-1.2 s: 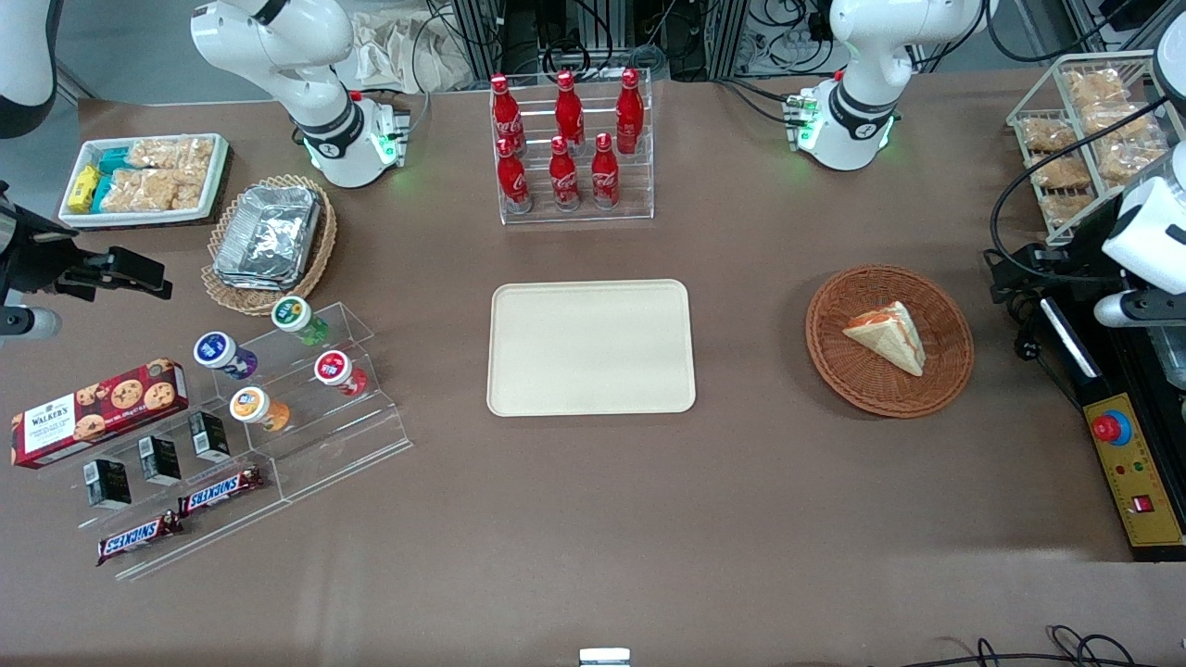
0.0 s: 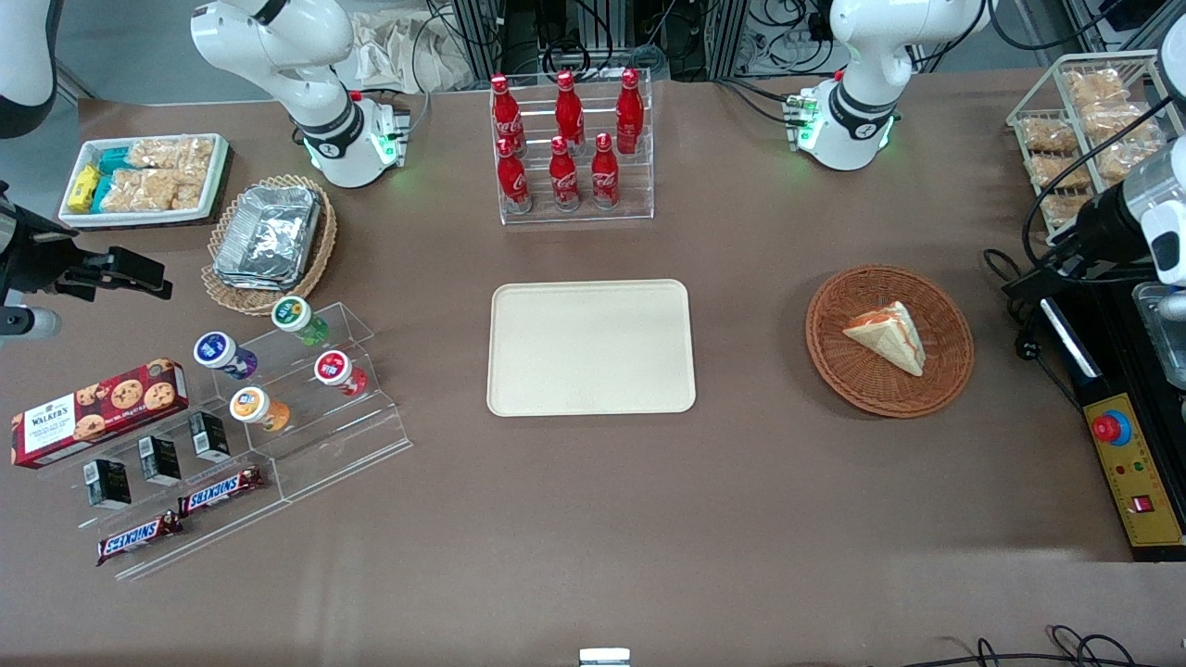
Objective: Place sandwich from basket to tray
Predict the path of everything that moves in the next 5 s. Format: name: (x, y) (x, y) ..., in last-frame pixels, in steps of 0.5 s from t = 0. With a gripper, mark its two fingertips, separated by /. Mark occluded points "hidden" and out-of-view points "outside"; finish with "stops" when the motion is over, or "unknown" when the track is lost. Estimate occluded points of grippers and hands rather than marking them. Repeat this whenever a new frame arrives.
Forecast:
triangular sandwich: (889, 335) (889, 335) (889, 335) (889, 335) (889, 335) (890, 334) (893, 332) (895, 330) (824, 323) (711, 336) (664, 363)
gripper: (1011, 295)/(1055, 250) (971, 311)/(996, 264) (949, 332)/(963, 285) (910, 344)/(926, 301) (891, 346)/(907, 306) (882, 349)/(894, 319) (888, 346)/(896, 330) (893, 327)/(902, 317) (810, 307)/(824, 300) (694, 307)/(709, 304) (655, 343)/(669, 342)

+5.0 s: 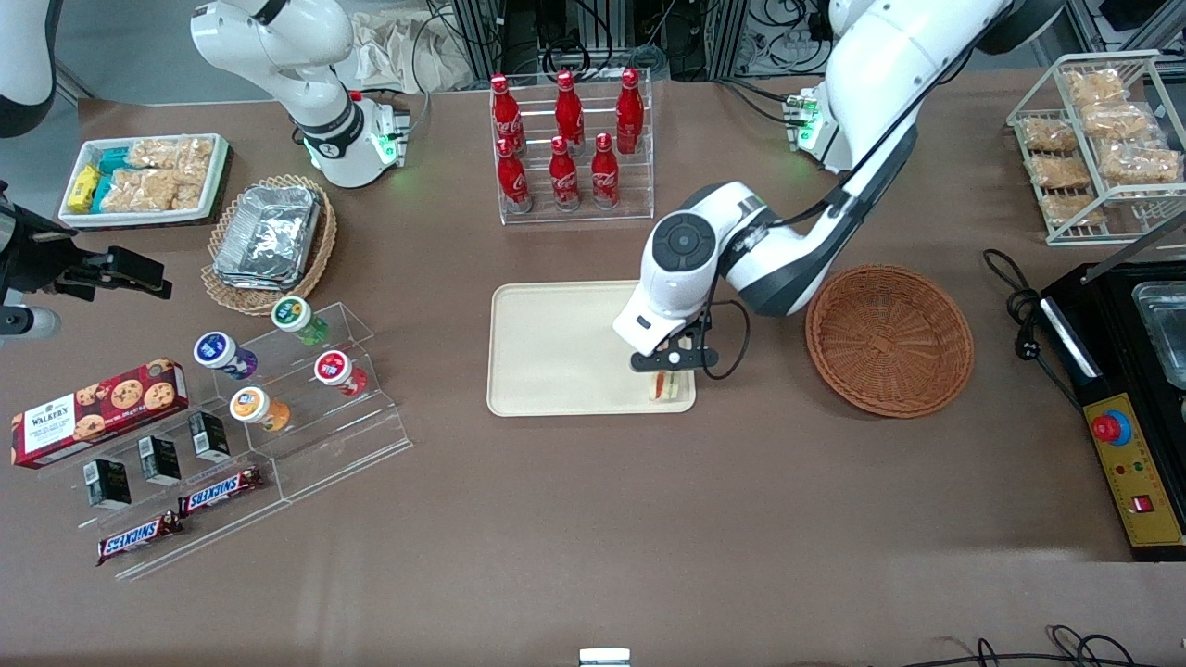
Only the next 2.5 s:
gripper: (656, 341)/(670, 341) (651, 346)/(663, 345) (638, 348)/(673, 343) (657, 351)/(710, 339) (695, 337)/(758, 321) (871, 272)/(949, 264)

